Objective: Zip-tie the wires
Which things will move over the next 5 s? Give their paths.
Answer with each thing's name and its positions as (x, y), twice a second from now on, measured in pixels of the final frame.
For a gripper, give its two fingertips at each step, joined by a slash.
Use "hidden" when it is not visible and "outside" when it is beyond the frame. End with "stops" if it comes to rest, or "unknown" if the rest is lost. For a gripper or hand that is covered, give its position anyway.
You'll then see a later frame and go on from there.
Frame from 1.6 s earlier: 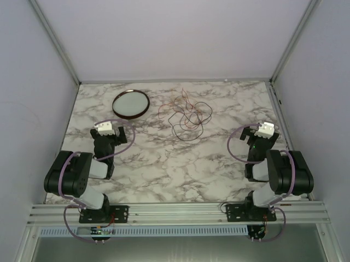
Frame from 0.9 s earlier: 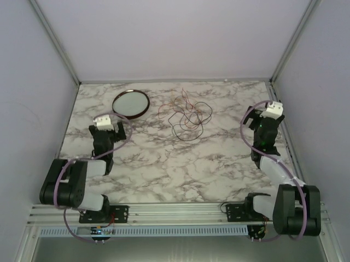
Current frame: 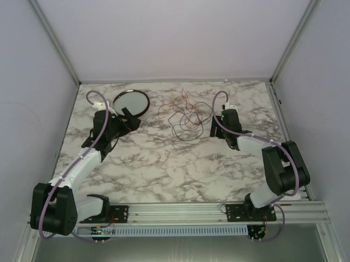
black wire: (190, 121) (190, 121) (190, 121) (190, 121) (190, 121) (190, 121) (190, 121) (192, 119) (194, 118) stops
robot's left gripper: (125, 127)/(140, 120) (125, 127)/(140, 120) (129, 121)/(144, 115) (150, 119)/(166, 117) (156, 118)/(172, 116) (153, 117)/(170, 115) (152, 118)/(169, 116) (151, 119)/(168, 117) (157, 114)/(173, 114) (179, 115)/(192, 119) (185, 121)/(196, 126)
robot's right gripper: (211, 131)/(223, 132) (213, 134)/(218, 134) (218, 133)/(218, 133) (243, 126)/(244, 126) (219, 118)/(225, 118) (199, 117)/(203, 117) (198, 119)/(201, 119) (199, 121)/(200, 121) (202, 107)/(203, 107) (200, 107)/(201, 107) (200, 109)/(201, 109)

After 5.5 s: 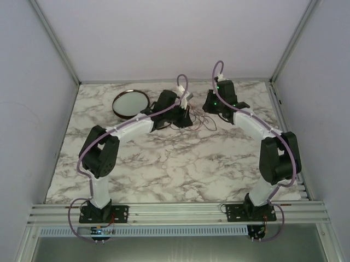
black wire: (193, 120) (187, 85) (182, 101) (182, 104) (183, 103) (183, 103) (178, 101) (182, 116) (186, 136) (181, 145) (182, 147)
robot's left gripper: (192, 124)/(193, 124) (195, 85)/(196, 85) (193, 100)/(194, 100) (190, 90)/(191, 90) (190, 91)/(191, 91) (190, 89)/(190, 89) (172, 86)/(172, 86) (150, 101)/(150, 101) (149, 128)/(149, 128) (139, 136)/(140, 136) (134, 138)/(134, 137)
robot's right gripper: (203, 107)/(207, 108) (207, 102)/(216, 102) (200, 101)/(213, 100) (199, 99)/(211, 104) (191, 103)/(201, 109) (186, 103)/(193, 109) (196, 97)/(196, 98) (221, 90)/(222, 90) (230, 124)/(231, 124) (218, 135)/(220, 135) (215, 129)/(224, 131)

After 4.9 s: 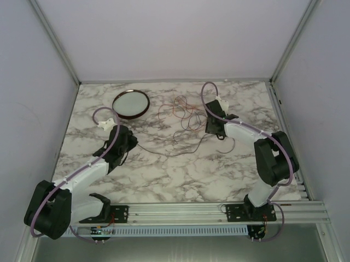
black wire: (183, 147) (176, 146) (174, 146) (177, 147) (181, 149) (188, 150) (184, 152) (170, 155) stops
robot's left gripper: (135, 138)/(135, 137) (132, 140)/(132, 140) (131, 141)/(132, 140) (129, 142)/(129, 142) (126, 153)/(127, 153) (129, 153)/(129, 152) (128, 152)/(128, 152) (126, 153)/(130, 149) (117, 148)/(128, 140) (120, 129)/(133, 122) (123, 128)/(134, 123)
robot's right gripper: (211, 130)/(219, 131) (221, 130)/(231, 132) (211, 139)/(219, 140) (216, 140)/(217, 140) (234, 139)/(235, 139) (250, 143)/(250, 143) (255, 144)/(255, 144) (237, 135)/(245, 137) (211, 131)/(220, 131) (196, 114)/(204, 114) (195, 118)/(196, 118)

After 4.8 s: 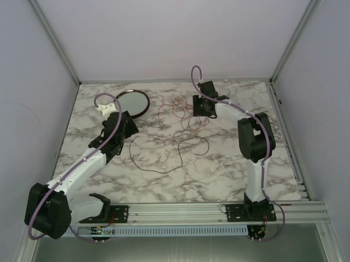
purple wire: (189, 119) (193, 108) (198, 100) (200, 97) (200, 96) (198, 93) (193, 86) (187, 79) (183, 74) (183, 73) (182, 72)
robot's left gripper: (122, 129)/(134, 124) (126, 121)/(137, 117) (152, 89)/(165, 91) (181, 88)/(191, 94) (191, 93)/(200, 100) (197, 97)/(197, 97) (194, 52)/(195, 52) (191, 48)/(192, 48) (177, 28)/(178, 28) (172, 26)/(172, 26) (172, 26)/(172, 26)
robot's right gripper: (193, 115)/(200, 115) (198, 116)/(198, 116) (205, 76)/(206, 76) (205, 79)/(205, 79) (204, 79)/(204, 79) (206, 79)/(207, 79) (222, 79)/(222, 79) (216, 79)/(217, 80) (206, 82)/(216, 84) (197, 108)/(212, 107) (183, 103)/(196, 99)

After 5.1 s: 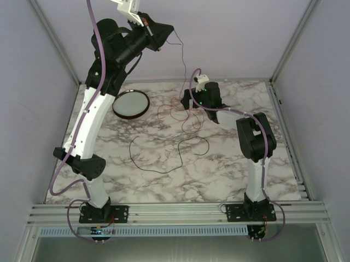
purple wire: (182, 71) (180, 67) (178, 62) (184, 63) (194, 68) (193, 100) (188, 123) (178, 131) (173, 141) (175, 148) (176, 152)
robot's left gripper: (172, 26)/(172, 26) (167, 23)/(168, 24) (132, 41)/(133, 41) (130, 73)/(130, 73) (140, 81)/(141, 81) (162, 84)/(163, 84) (147, 121)/(147, 121) (126, 128)/(126, 128) (119, 138)/(120, 138) (111, 145)/(120, 143) (104, 123)/(122, 119)
robot's right gripper: (181, 101)/(194, 97) (177, 93)/(180, 92) (193, 74)/(193, 74) (214, 54)/(214, 54) (250, 42)/(250, 42) (271, 67)/(271, 67) (229, 118)/(229, 118) (205, 127)/(205, 127) (196, 144)/(197, 143) (196, 154)/(199, 152) (194, 144)/(206, 139)

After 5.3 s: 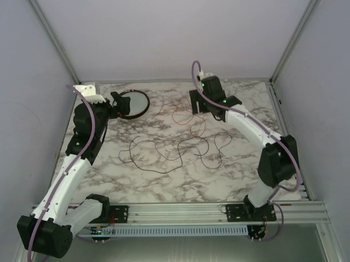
red wire: (184, 116) (184, 116) (184, 116) (184, 116) (184, 114) (199, 96) (209, 77) (211, 69) (217, 73) (216, 74) (214, 73)
robot's left gripper: (110, 100)/(129, 97) (121, 95)/(139, 95) (124, 97)/(141, 97) (125, 98)/(141, 97) (126, 97)/(143, 96) (136, 68)/(151, 69) (162, 82)/(175, 87) (179, 87)/(193, 94) (195, 93)/(208, 101) (199, 92)/(211, 100) (205, 96)/(205, 96)
robot's right gripper: (194, 109)/(208, 105) (182, 94)/(192, 93) (176, 98)/(183, 97) (175, 103)/(182, 102) (182, 100)/(182, 100) (196, 54)/(197, 54) (206, 46)/(207, 45) (216, 29)/(217, 29) (219, 32)/(219, 31) (217, 34)/(217, 34) (223, 36)/(223, 36)

